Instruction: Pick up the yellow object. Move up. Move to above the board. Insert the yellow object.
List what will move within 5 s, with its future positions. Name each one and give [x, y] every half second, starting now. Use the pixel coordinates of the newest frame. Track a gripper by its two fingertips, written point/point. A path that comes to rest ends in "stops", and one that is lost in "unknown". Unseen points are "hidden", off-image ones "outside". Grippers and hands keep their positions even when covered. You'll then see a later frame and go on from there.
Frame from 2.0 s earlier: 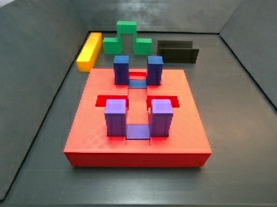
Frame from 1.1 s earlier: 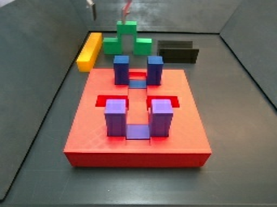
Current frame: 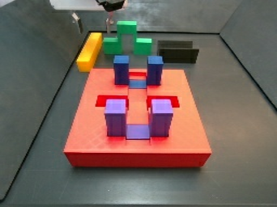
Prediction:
yellow bar: [90, 51] [90, 51] [90, 51] [90, 51] [90, 51] [90, 51] [90, 51] [94, 52] [95, 52] [96, 51] [92, 39]
gripper: [108, 32]/[81, 32] [106, 37]/[81, 36] [106, 44]/[81, 43] [105, 46]/[81, 44] [107, 49]/[83, 47] [108, 50]/[83, 48] [107, 51]/[83, 48] [102, 50]/[91, 49] [102, 50]/[91, 49] [103, 50]/[92, 49] [101, 38]/[89, 37]

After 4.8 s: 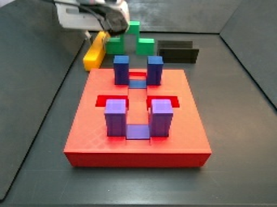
yellow bar: [96, 51] [86, 22] [77, 0] hidden hidden [155, 1] [154, 22] [145, 51] [144, 70] [142, 77] [137, 81]
gripper: [103, 47]/[92, 46] [100, 20]/[88, 19] outside outside outside outside [168, 1]/[142, 1] [151, 45]/[128, 45] [155, 63]/[133, 62] [151, 68]/[130, 67] [147, 72]/[126, 70]

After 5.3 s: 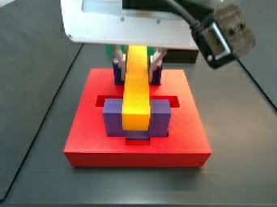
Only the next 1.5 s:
yellow bar: [137, 86] [138, 91] [138, 97] [139, 102]
gripper: [147, 78]/[126, 77] [148, 86]/[128, 84] [147, 88]/[127, 87] [147, 94]/[129, 93]

